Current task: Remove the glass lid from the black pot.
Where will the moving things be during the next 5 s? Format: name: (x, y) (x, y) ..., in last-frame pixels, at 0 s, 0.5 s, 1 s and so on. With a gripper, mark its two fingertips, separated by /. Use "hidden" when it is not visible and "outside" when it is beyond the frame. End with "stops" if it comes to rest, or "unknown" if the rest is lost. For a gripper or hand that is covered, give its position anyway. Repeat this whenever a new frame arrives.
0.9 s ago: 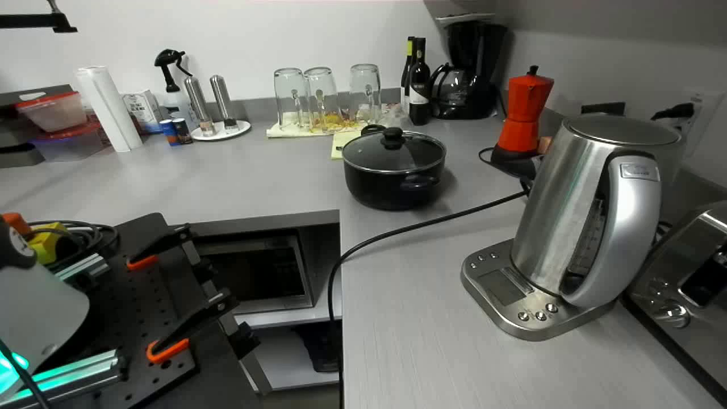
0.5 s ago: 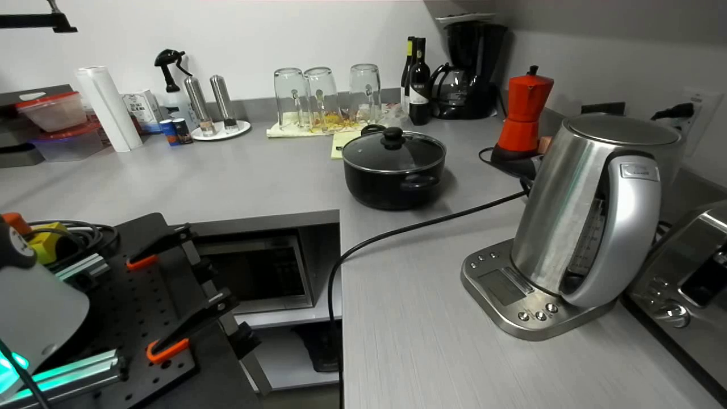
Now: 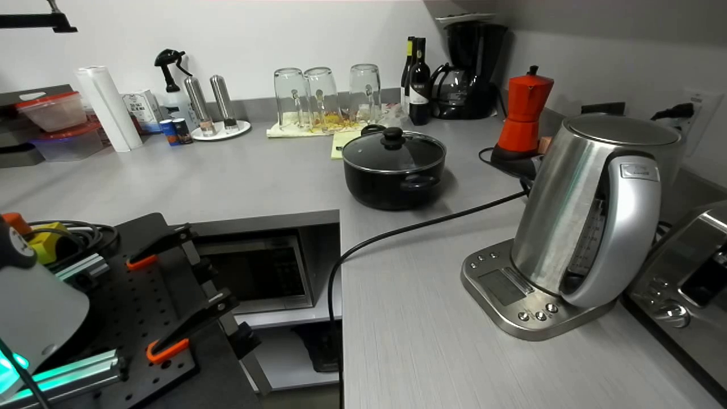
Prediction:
gripper: outside outside outside (373, 17)/(333, 25) (398, 55)/(360, 59) (406, 91)/(368, 92) (407, 113)/(371, 113) (408, 125)/(372, 123) (413, 134)/(377, 132) (408, 136)/(385, 134) (406, 134)/(387, 133)

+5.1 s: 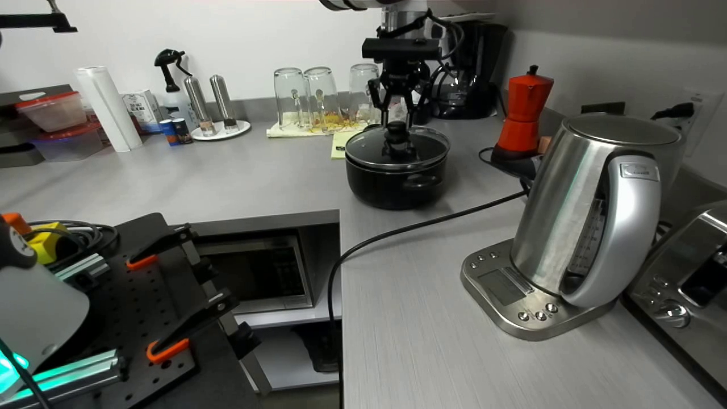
glass lid with black knob: (398, 145) (388, 112) (357, 118) (321, 133) (295, 146) (283, 158) (277, 177) (280, 185) (287, 183) stops
gripper: (407, 130)/(388, 128) (401, 93)/(381, 94) (361, 87)/(341, 89) (324, 107)/(304, 111) (299, 129)/(281, 134) (288, 137)/(272, 142) (283, 162)/(267, 166) (285, 168)/(271, 172) (293, 166)/(279, 170) (300, 164)/(277, 171) (298, 147)/(273, 157)

